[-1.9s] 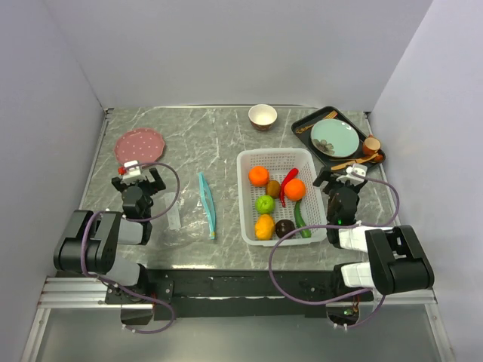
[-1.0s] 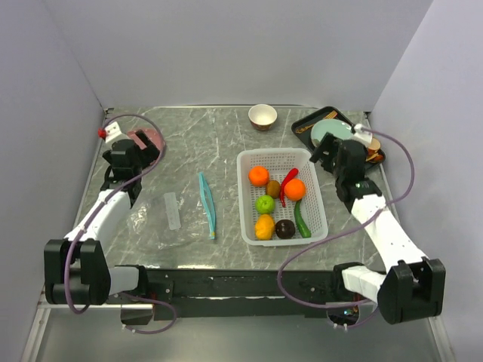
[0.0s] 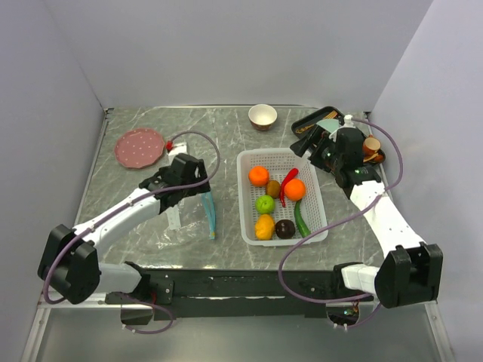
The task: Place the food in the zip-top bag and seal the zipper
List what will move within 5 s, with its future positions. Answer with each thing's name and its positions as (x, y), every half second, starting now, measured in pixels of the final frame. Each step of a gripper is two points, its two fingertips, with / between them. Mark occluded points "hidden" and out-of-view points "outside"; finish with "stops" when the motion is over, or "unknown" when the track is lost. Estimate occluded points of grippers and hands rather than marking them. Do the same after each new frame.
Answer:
clear zip-top bag with blue zipper: (172, 212) (172, 212) (173, 211) (173, 205) (174, 202) (178, 199) (178, 199) (181, 198) (184, 196) (186, 195) (187, 194)
orange: (295, 189) (295, 189) (295, 189) (295, 189) (295, 189) (295, 190) (294, 189) (280, 182) (256, 181) (227, 188) (217, 185)
robot's left gripper: (182, 189)/(205, 184) (189, 200)/(206, 197) (197, 197)/(204, 196) (200, 193)/(200, 193) (204, 191)/(204, 191) (205, 187)/(205, 187) (205, 187)/(205, 187) (206, 187)/(206, 187) (210, 186)/(210, 186) (209, 182)/(209, 182) (206, 181)/(206, 181)
robot's right gripper: (292, 146)/(311, 157) (288, 149)/(306, 159) (287, 152)/(303, 160) (273, 172)/(290, 175) (284, 180)/(306, 183) (286, 189)/(307, 190) (287, 188)/(303, 189) (285, 177)/(300, 179) (248, 181)/(261, 181) (226, 191)/(238, 190) (214, 187)/(227, 186)

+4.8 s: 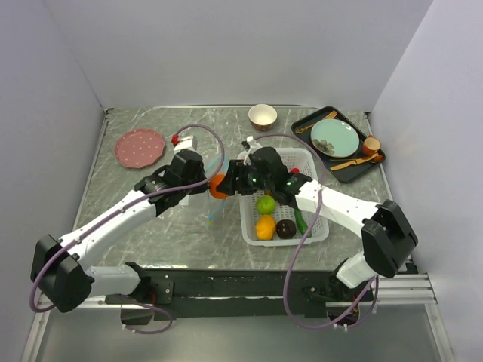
clear zip-top bag with blue zipper: (187, 194) (186, 194) (185, 193) (184, 191) (182, 190) (175, 189) (171, 189) (184, 194) (188, 193) stops
orange: (220, 186) (211, 181) (189, 191) (170, 200) (169, 200) (162, 203) (154, 209) (165, 204) (166, 204) stops
robot's left gripper: (207, 181)/(207, 181) (205, 182)/(205, 182) (196, 178)/(196, 178) (190, 176)/(190, 176) (186, 173)/(186, 173) (170, 172)/(170, 172) (175, 170)/(175, 170) (187, 178)/(187, 178) (194, 177)/(194, 177) stops
robot's right gripper: (217, 188)/(230, 187) (206, 184)/(219, 181) (208, 183)/(226, 179) (220, 189)/(236, 186) (215, 195)/(221, 194) (194, 176)/(195, 176) (198, 186)/(203, 185) (229, 176)/(253, 175) (265, 186)/(289, 191) (258, 194)/(280, 198) (257, 196)/(278, 200)

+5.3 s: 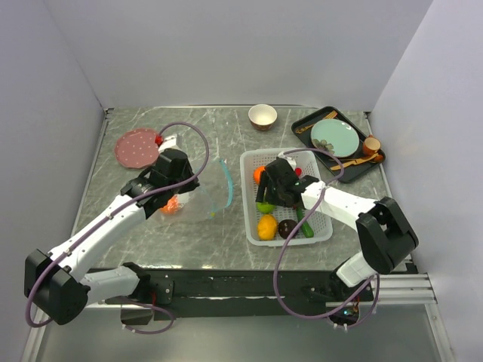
green apple: (265, 204) (266, 204) (265, 195) (248, 183) (230, 187) (216, 187) (202, 189) (187, 195) (183, 198) stops
robot's right gripper: (258, 199)/(277, 202) (260, 199)/(276, 202) (261, 190)/(277, 193) (246, 180)/(260, 181) (225, 183)/(238, 182) (213, 187)/(226, 187) (204, 184)/(220, 182) (216, 174)/(238, 172) (260, 164)/(284, 170) (269, 177)/(293, 182) (263, 175)/(286, 178)

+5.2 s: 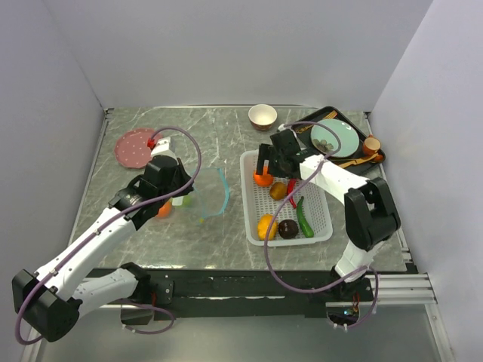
robot's left gripper: (192, 180)/(192, 180) (191, 179)/(191, 179) (194, 175)/(194, 175) (197, 182)/(197, 182) (197, 183)/(197, 183) (198, 185)/(198, 185) stops
robot's right gripper: (259, 172)/(282, 175) (255, 167)/(278, 169) (254, 163)/(277, 165) (250, 170)/(271, 177) (256, 167)/(277, 174) (261, 170)/(275, 173) (260, 170)/(281, 174) (261, 172)/(277, 174) stops

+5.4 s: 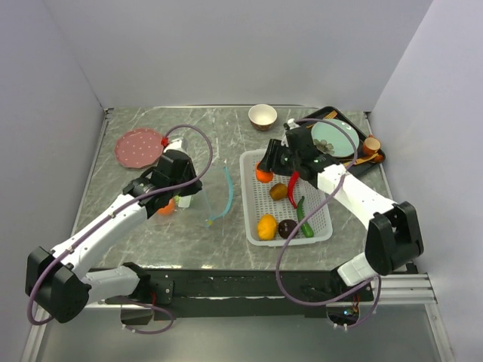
orange: (264, 172) (248, 167) (222, 170) (216, 178) (208, 187) (199, 195) (198, 200) stops
brown kiwi: (278, 192) (278, 192) (278, 192) (278, 192) (278, 192) (278, 192) (278, 192) (277, 192) (275, 192) (270, 188) (266, 184)
robot's left gripper: (201, 183)/(201, 183) (202, 178)/(202, 178) (199, 176)/(199, 176) (193, 172)/(193, 172) (193, 167)/(193, 167) (183, 166)/(184, 166) (196, 176)/(196, 176) stops
robot's right gripper: (259, 167)/(271, 169) (243, 163)/(253, 165) (217, 167)/(228, 166) (209, 176)/(220, 175) (199, 178)/(214, 175) (236, 162)/(256, 162) (265, 174)/(287, 175) (267, 184)/(288, 184) (269, 191)/(285, 190) (258, 182)/(276, 183) (258, 180)/(279, 183)

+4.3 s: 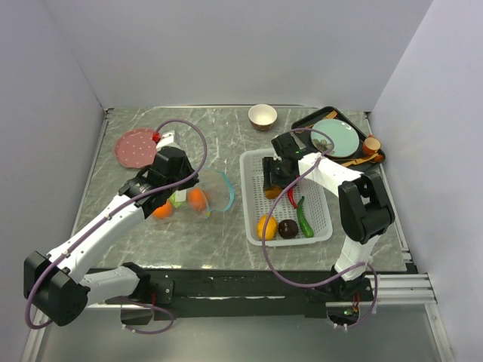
brown kiwi: (273, 191) (266, 184) (266, 184) (266, 184) (266, 183) (265, 183) (267, 180) (268, 179) (270, 179) (269, 173) (260, 172)
robot's right gripper: (265, 188)/(281, 188) (257, 180)/(277, 182) (260, 178)/(277, 181) (261, 181)/(274, 183) (258, 182)/(273, 184) (259, 182)/(272, 184) (261, 175)/(269, 175) (262, 176)/(278, 178) (265, 177)/(275, 179) (264, 173)/(275, 175) (258, 168)/(269, 169)

